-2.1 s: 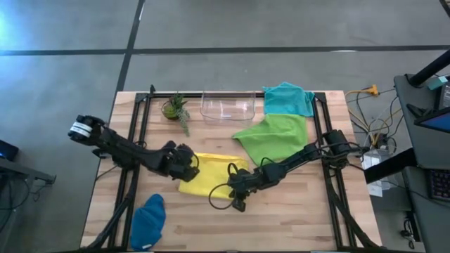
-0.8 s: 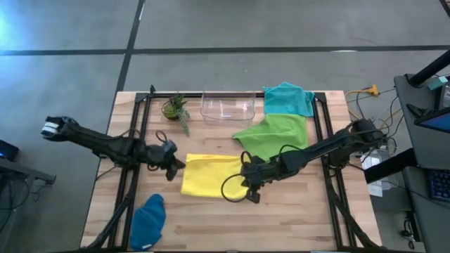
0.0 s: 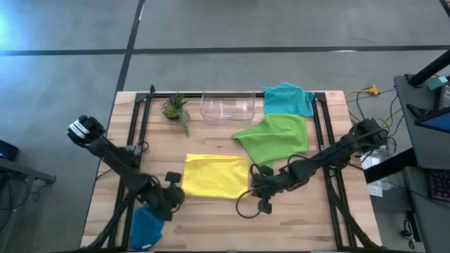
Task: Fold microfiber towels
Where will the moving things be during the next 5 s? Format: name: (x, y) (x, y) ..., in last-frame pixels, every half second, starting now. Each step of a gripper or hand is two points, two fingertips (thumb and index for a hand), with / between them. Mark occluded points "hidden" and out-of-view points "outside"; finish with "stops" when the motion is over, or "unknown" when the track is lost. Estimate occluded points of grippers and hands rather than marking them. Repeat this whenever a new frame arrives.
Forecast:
yellow microfiber towel: (216, 176) (216, 176) (216, 176) (215, 176) (215, 176) (216, 177) (221, 184) (223, 192) (225, 191) stops
robot's left gripper: (185, 198)/(184, 200) (188, 189)/(186, 199) (184, 190)/(183, 196) (182, 191)/(182, 191) (182, 191)/(182, 192) (182, 193)/(182, 193) (183, 200)/(183, 200) (185, 206)/(185, 206) (190, 200)/(190, 200) (195, 189)/(195, 189) (195, 182)/(195, 182)
robot's right gripper: (252, 194)/(252, 194) (248, 195)/(248, 195) (243, 196)/(243, 196) (242, 203)/(241, 198) (243, 203)/(242, 195) (247, 197)/(247, 197) (252, 208)/(252, 208) (255, 215)/(255, 215) (260, 205)/(260, 205) (258, 195)/(258, 195) (260, 187)/(260, 187)

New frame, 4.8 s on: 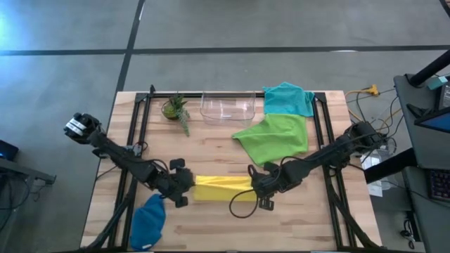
yellow microfiber towel: (226, 188) (228, 187) (230, 184) (230, 183) (233, 183) (236, 182) (241, 180) (243, 179) stops
robot's left gripper: (195, 184)/(195, 184) (195, 180)/(195, 180) (197, 171)/(198, 175) (206, 176)/(208, 185) (209, 180)/(211, 189) (208, 181)/(209, 189) (208, 180)/(209, 189) (207, 181)/(208, 190) (213, 185)/(216, 192) (219, 190)/(220, 191) (218, 189)/(218, 189)
robot's right gripper: (260, 189)/(260, 189) (259, 181)/(259, 181) (262, 175)/(263, 172) (248, 187)/(249, 179) (240, 183)/(241, 174) (245, 185)/(246, 176) (254, 184)/(255, 175) (260, 182)/(261, 172) (263, 171)/(268, 163) (265, 164)/(266, 163) (270, 177)/(270, 177)

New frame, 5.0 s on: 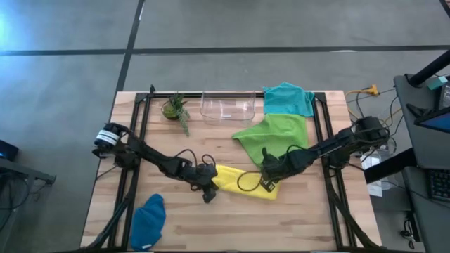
yellow microfiber towel: (245, 182) (245, 189) (243, 186) (242, 186) (240, 188) stops
robot's left gripper: (218, 189)/(218, 189) (220, 179)/(220, 179) (221, 168)/(221, 168) (220, 175)/(220, 175) (222, 171)/(222, 171) (226, 165)/(226, 165) (223, 190)/(223, 190) (238, 205)/(238, 205) (236, 212)/(236, 212) (245, 201)/(245, 201) (244, 203)/(244, 203)
robot's right gripper: (270, 177)/(270, 177) (267, 201)/(267, 201) (268, 203)/(269, 203) (269, 198)/(269, 198) (257, 209)/(257, 209) (252, 219)/(252, 219) (261, 196)/(261, 196) (246, 192)/(246, 192) (243, 178)/(243, 178) (244, 166)/(244, 166) (248, 154)/(248, 151)

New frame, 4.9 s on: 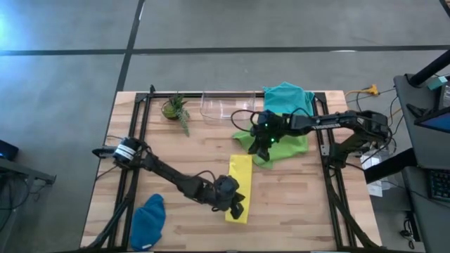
robot's left gripper: (244, 198)/(244, 198) (235, 212)/(235, 212) (226, 215)/(231, 217) (219, 210)/(229, 212) (224, 210)/(233, 211) (234, 206)/(236, 207) (245, 209)/(246, 209) stops
robot's right gripper: (249, 154)/(249, 152) (248, 157)/(247, 152) (248, 159)/(247, 154) (248, 160)/(247, 156) (248, 160)/(247, 156) (248, 160)/(247, 156) (248, 160)/(248, 156) (241, 161)/(240, 153) (242, 168)/(240, 159) (243, 171)/(242, 165) (243, 165)/(242, 164)

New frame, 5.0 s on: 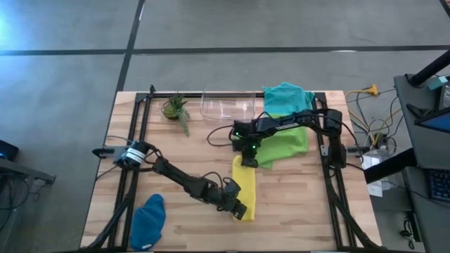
yellow microfiber towel: (243, 188) (244, 183) (245, 180) (245, 179) (245, 178) (245, 176) (243, 178) (240, 186) (239, 194) (239, 197) (239, 199)
robot's left gripper: (243, 208)/(243, 208) (244, 196)/(244, 196) (247, 185)/(247, 185) (245, 174)/(245, 174) (244, 175)/(244, 175) (244, 171)/(244, 171) (229, 166)/(229, 166) (202, 164)/(202, 164) (204, 166)/(204, 166) (206, 169)/(206, 169) (206, 169)/(206, 169)
robot's right gripper: (243, 165)/(242, 164) (242, 160)/(242, 160) (243, 161)/(243, 161) (244, 161)/(244, 160) (244, 158)/(244, 158) (243, 160)/(243, 160) (242, 161)/(242, 161) (236, 171)/(236, 171) (237, 187)/(237, 187) (236, 195)/(236, 195) (240, 203)/(240, 203)

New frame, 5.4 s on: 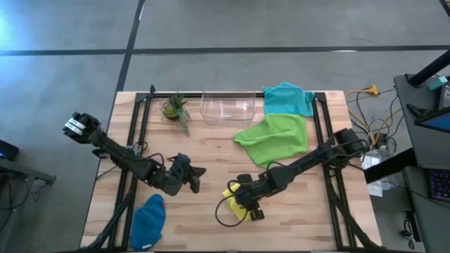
hand on the right: outside outside outside outside outside outside outside outside outside (391, 8)/(395, 10) (401, 11)/(400, 14)
robot's left gripper: (206, 170)/(206, 170) (206, 170)/(206, 170) (219, 187)/(219, 187) (234, 200)/(234, 200) (235, 197)/(235, 197) (235, 197)/(235, 197) (234, 197)/(234, 197) (232, 197)/(232, 197) (226, 196)/(226, 196) stops
robot's right gripper: (241, 208)/(239, 202) (246, 218)/(243, 211) (245, 214)/(242, 208) (248, 211)/(247, 207) (249, 216)/(247, 213) (248, 219)/(246, 216) (243, 221)/(241, 218) (238, 218)/(237, 214) (236, 201)/(234, 197) (239, 191)/(238, 187) (246, 192)/(245, 189)

